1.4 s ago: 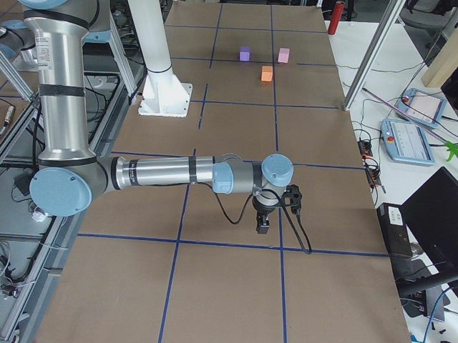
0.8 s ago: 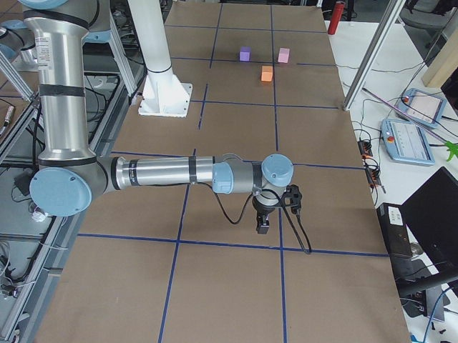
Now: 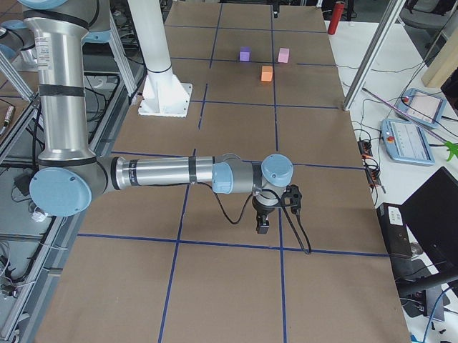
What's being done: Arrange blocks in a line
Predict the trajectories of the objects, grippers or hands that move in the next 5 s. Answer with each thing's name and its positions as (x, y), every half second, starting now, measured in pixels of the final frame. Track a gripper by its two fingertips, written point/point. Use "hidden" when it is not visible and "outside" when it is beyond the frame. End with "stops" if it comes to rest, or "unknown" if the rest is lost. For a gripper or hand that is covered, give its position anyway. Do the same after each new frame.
orange cube: (267, 74) (267, 74) (267, 74) (267, 74) (268, 71) (268, 67) (266, 62) (264, 56) stops
right gripper: (276, 18)/(276, 14) (273, 37)/(273, 33) (270, 56)/(270, 52) (268, 76)/(268, 71) (268, 74)/(268, 69) (268, 70)/(268, 65) (266, 64)/(266, 60) (264, 59)/(264, 54) (265, 50)/(265, 46) (270, 38)/(271, 34) (275, 28)/(275, 24)

